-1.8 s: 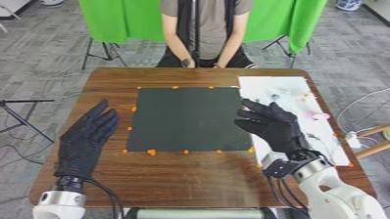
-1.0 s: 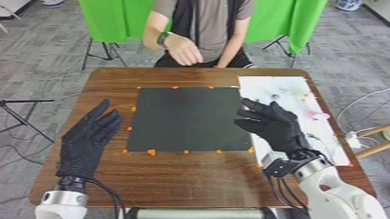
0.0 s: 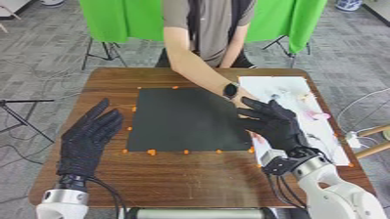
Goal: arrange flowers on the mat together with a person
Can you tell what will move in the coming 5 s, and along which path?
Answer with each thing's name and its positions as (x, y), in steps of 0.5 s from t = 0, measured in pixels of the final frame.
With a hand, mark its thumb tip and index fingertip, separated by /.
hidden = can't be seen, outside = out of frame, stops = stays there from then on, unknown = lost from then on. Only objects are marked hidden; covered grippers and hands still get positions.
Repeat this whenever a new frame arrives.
right robot hand: (242, 99)/(237, 110) (242, 100)/(237, 111) (242, 101)/(237, 113) (243, 101)/(237, 113) (247, 101)/(242, 113) (266, 98)/(261, 111) (296, 109)/(295, 122) (321, 129)/(326, 143) (326, 145)/(336, 160) (322, 148)/(331, 159) (318, 151)/(326, 158)
human hand with wristwatch on the left: (267, 129)/(262, 142) (219, 121)/(211, 133) (171, 114)/(160, 125) (172, 114)/(161, 126) (176, 109)/(166, 120) (190, 78)/(184, 85) (195, 67)/(192, 71) (195, 67)/(192, 72) outside outside outside

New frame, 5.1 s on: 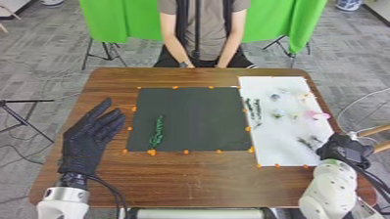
branched green stem: (317, 147) (297, 129) (270, 115) (217, 121) (184, 126) (180, 130) (182, 136) (185, 137) stops
left robot hand: (109, 99)/(119, 109) (103, 96)/(114, 107) (99, 92)/(109, 103) (101, 86)/(111, 98) (102, 81)/(113, 93) (104, 77)/(115, 89) (102, 74)/(113, 86) (99, 68)/(111, 81) (96, 74)/(108, 91) (93, 84)/(107, 99) (91, 94)/(106, 108)
right robot hand: (317, 151)/(325, 158) (299, 132)/(306, 139) (273, 117)/(280, 125) (220, 120)/(225, 127) (186, 122)/(190, 129) (177, 125)/(183, 132) (172, 121)/(180, 117) (171, 101)/(188, 81) (254, 77)/(246, 85) (255, 82)/(247, 93) (256, 88)/(249, 101)

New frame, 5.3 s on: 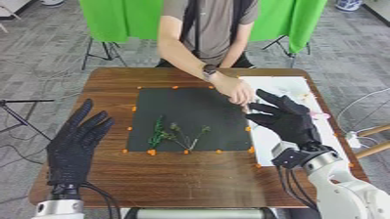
dark green sprig: (249, 109) (233, 119) (213, 132) stops
dark green sprig: (256, 112) (240, 121) (222, 131) stops
pale blue flower: hidden hidden hidden hidden (278, 114) (278, 114) hidden hidden hidden (204, 103) (157, 109)
left robot hand: (90, 100)/(105, 113) (92, 101)/(108, 113) (94, 101)/(110, 113) (96, 100)/(111, 113) (98, 99)/(112, 111) (99, 98)/(113, 111) (99, 97)/(113, 110) (100, 95)/(114, 108) (101, 94)/(116, 106) (97, 86)/(112, 99) (95, 66)/(112, 81)
right robot hand: (257, 91)/(249, 105) (256, 92)/(249, 106) (255, 94)/(248, 108) (257, 94)/(249, 109) (269, 100)/(264, 116) (275, 107)/(282, 105) (270, 117)/(282, 109) (266, 119)/(276, 113) (267, 118)/(275, 112) (214, 108)/(220, 99) (155, 112)/(156, 100)
human hand with wristwatch on the left: (252, 99)/(248, 107) (237, 113)/(232, 121) (216, 126)/(210, 133) (198, 87)/(193, 94) (191, 62)/(188, 68) outside outside outside outside outside outside

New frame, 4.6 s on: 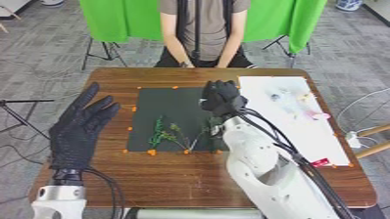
pale blue flower: (204, 103) (146, 111) hidden hidden hidden hidden hidden (149, 125) stops
left robot hand: (96, 84)/(112, 97) (94, 61)/(112, 77) (96, 51)/(114, 68) (99, 52)/(118, 70) (100, 52)/(118, 70) (99, 55)/(116, 72) (90, 64)/(107, 80) (84, 77)/(101, 91) (91, 84)/(106, 98) (97, 92)/(112, 104) (100, 94)/(114, 106)
right robot hand: (201, 105)/(206, 96) (143, 114)/(144, 102) (141, 110)/(141, 100) (140, 120)/(143, 111) (139, 121)/(142, 111) (134, 117)/(140, 106) (142, 107)/(152, 93) (182, 98)/(187, 89) (220, 93)/(218, 95) (259, 88)/(249, 100) (266, 88)/(255, 103)
human hand with wristwatch on the left: outside outside outside outside outside outside outside outside outside (214, 2)/(220, 0) (251, 55)/(256, 57)

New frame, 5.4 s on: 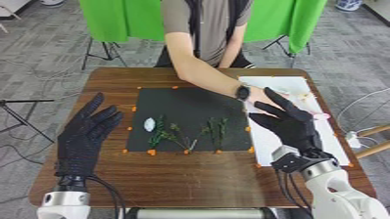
pink flower: (317, 116) (317, 116) (317, 116) (317, 116) hidden (317, 116) (318, 116) (317, 115) (316, 114) (314, 113) (312, 102)
left robot hand: (101, 94)/(115, 107) (101, 94)/(115, 107) (101, 94)/(115, 107) (102, 95)/(116, 107) (102, 95)/(116, 108) (102, 95)/(116, 108) (102, 93)/(117, 107) (104, 92)/(117, 105) (104, 91)/(118, 104) (105, 90)/(118, 103) (97, 86)/(111, 99)
right robot hand: (265, 89)/(255, 104) (265, 89)/(254, 104) (264, 90)/(253, 105) (280, 94)/(269, 111) (307, 101)/(302, 117) (317, 113)/(325, 115) (316, 122)/(327, 113) (311, 123)/(321, 114) (309, 122)/(319, 112) (308, 121)/(317, 111) (307, 111)/(316, 100)
human hand with wristwatch on the left: (288, 108)/(292, 114) (248, 91)/(251, 100) (166, 97)/(162, 109) (165, 54)/(161, 63) outside outside outside outside outside outside outside

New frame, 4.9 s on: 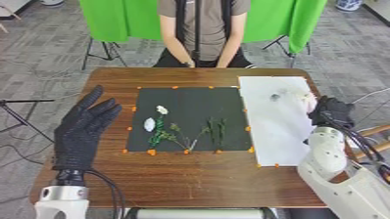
pink flower: (314, 106) (268, 102) (186, 107) (164, 117) (164, 125) (165, 126) stops
left robot hand: (100, 86)/(113, 100) (96, 80)/(111, 95) (99, 71)/(114, 88) (100, 67)/(116, 84) (103, 67)/(118, 83) (101, 72)/(116, 87) (98, 77)/(113, 92) (97, 83)/(110, 96) (97, 89)/(108, 99) (96, 91)/(109, 102) (94, 92)/(110, 105)
right robot hand: (309, 116)/(318, 104) (265, 110)/(272, 98) (189, 113)/(190, 100) (170, 121)/(168, 106) (169, 129)/(165, 113) (184, 115)/(184, 111) (200, 100)/(204, 108) (220, 87)/(223, 103) (251, 80)/(242, 95) (258, 80)/(246, 95) (256, 83)/(245, 99)
human hand with wristwatch on the left: outside outside outside outside outside outside outside outside (210, 60)/(211, 67) (230, 64)/(229, 71) (254, 69)/(251, 77)

